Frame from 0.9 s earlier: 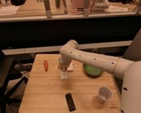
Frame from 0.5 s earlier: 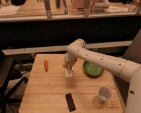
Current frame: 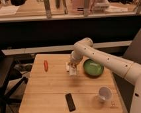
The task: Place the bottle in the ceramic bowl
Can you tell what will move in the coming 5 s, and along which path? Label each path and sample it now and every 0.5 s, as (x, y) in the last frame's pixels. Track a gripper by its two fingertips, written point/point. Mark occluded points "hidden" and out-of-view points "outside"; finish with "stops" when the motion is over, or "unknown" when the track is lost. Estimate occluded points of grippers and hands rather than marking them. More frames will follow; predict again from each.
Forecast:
small bottle with white label: (73, 70) (79, 69) (83, 69) (85, 68) (86, 68) (88, 67) (89, 66) (89, 65) (90, 65) (90, 65) (91, 65)
robot's right gripper: (73, 65)/(72, 64) (79, 63)/(78, 63) (83, 62)/(82, 62) (86, 62)/(85, 62) (87, 62)/(86, 61) (89, 61)/(88, 61) (90, 61)/(89, 60) (92, 61)/(89, 60) (93, 61)/(89, 59) (94, 62)/(89, 59) (95, 62)/(88, 59)

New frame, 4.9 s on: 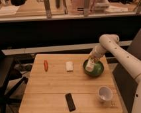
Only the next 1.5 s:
small bottle with white label: (91, 65) (91, 64) (91, 67) (91, 70)
robot's right gripper: (95, 62)/(89, 59) (97, 62)/(88, 58) stops

